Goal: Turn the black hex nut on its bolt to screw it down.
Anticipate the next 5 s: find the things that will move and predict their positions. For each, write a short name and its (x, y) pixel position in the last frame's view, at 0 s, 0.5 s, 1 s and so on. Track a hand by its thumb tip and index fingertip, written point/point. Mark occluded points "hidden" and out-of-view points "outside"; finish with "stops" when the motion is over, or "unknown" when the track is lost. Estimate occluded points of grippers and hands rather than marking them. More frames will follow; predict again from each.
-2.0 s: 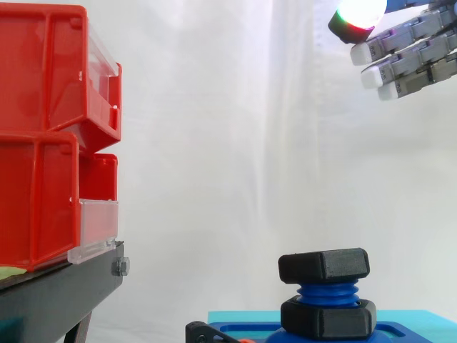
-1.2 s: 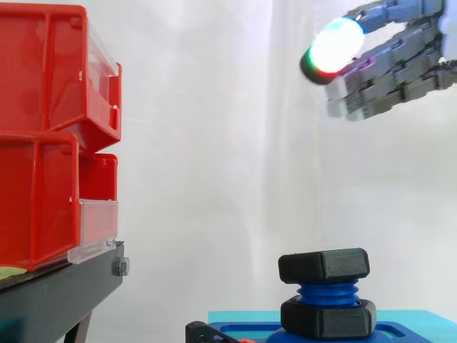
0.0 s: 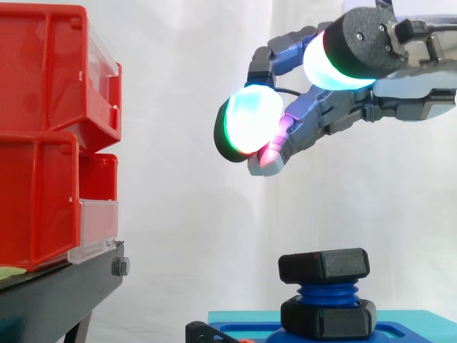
five-fingered robot hand: (321, 63)/(241, 150) (317, 122)/(236, 187) (298, 153)/(211, 204) (302, 193)/(210, 233) (320, 218)/(222, 254) (337, 231)/(233, 267) (349, 245)/(243, 279) (355, 251)/(251, 284) (355, 250)/(254, 282) (352, 249)/(255, 277) (355, 234)/(259, 270)

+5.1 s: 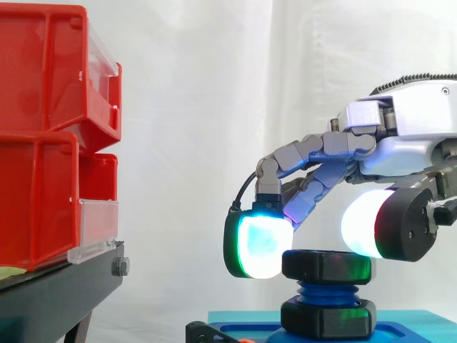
five-fingered robot hand: (357, 229)/(261, 269) (350, 207)/(252, 252) (349, 204)/(249, 257) (349, 200)/(246, 262) (349, 199)/(248, 260) (349, 199)/(255, 254) (350, 199)/(261, 248) (349, 189)/(254, 239) (349, 204)/(241, 259) (363, 219)/(248, 279) (363, 226)/(253, 283)

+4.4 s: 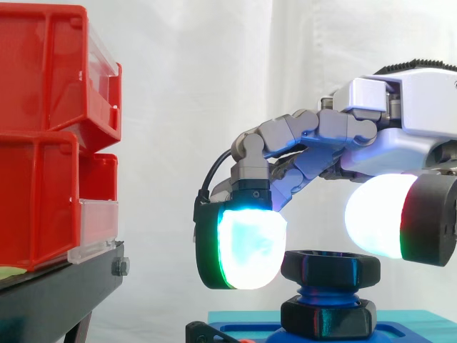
five-fingered robot hand: (363, 218)/(247, 279) (363, 225)/(252, 282) (364, 232)/(257, 285) (365, 236)/(261, 284) (367, 236)/(261, 277) (369, 226)/(259, 271) (363, 189)/(240, 242) (375, 185)/(240, 246) (393, 197)/(260, 262) (409, 197)/(273, 261) (413, 197)/(281, 257)

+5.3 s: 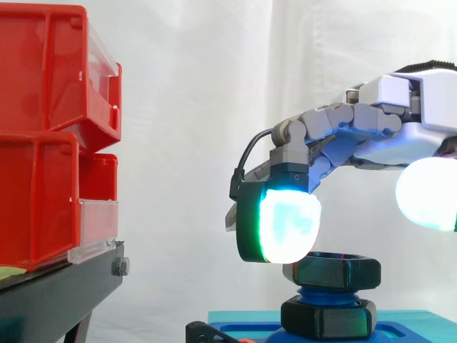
five-fingered robot hand: (413, 196)/(285, 254) (411, 194)/(287, 248) (396, 194)/(273, 247) (382, 194)/(258, 245) (371, 198)/(248, 248) (371, 215)/(254, 264) (372, 221)/(257, 272) (370, 202)/(268, 252) (365, 199)/(258, 254) (359, 200)/(244, 261) (357, 202)/(239, 265)

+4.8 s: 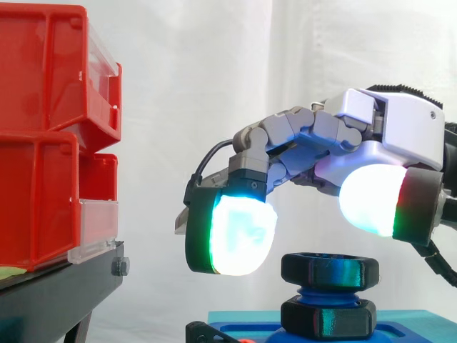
five-fingered robot hand: (356, 201)/(236, 265) (358, 204)/(244, 266) (361, 207)/(253, 267) (364, 209)/(262, 264) (370, 208)/(274, 257) (356, 186)/(255, 236) (352, 201)/(247, 255) (353, 226)/(244, 285) (351, 238)/(246, 299) (348, 236)/(253, 295) (350, 235)/(261, 290)

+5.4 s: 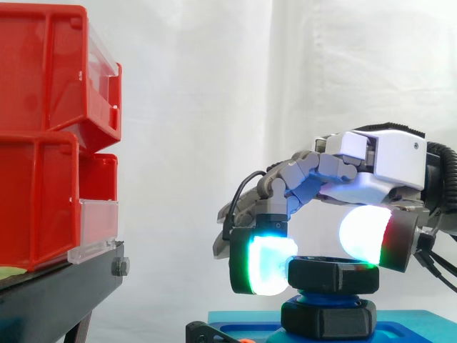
five-fingered robot hand: (353, 236)/(269, 286) (352, 215)/(265, 251) (349, 202)/(226, 240) (346, 213)/(226, 272) (344, 218)/(232, 287) (353, 224)/(248, 293) (368, 237)/(268, 300) (360, 231)/(261, 291) (358, 226)/(265, 275) (356, 212)/(257, 257) (356, 172)/(223, 221)

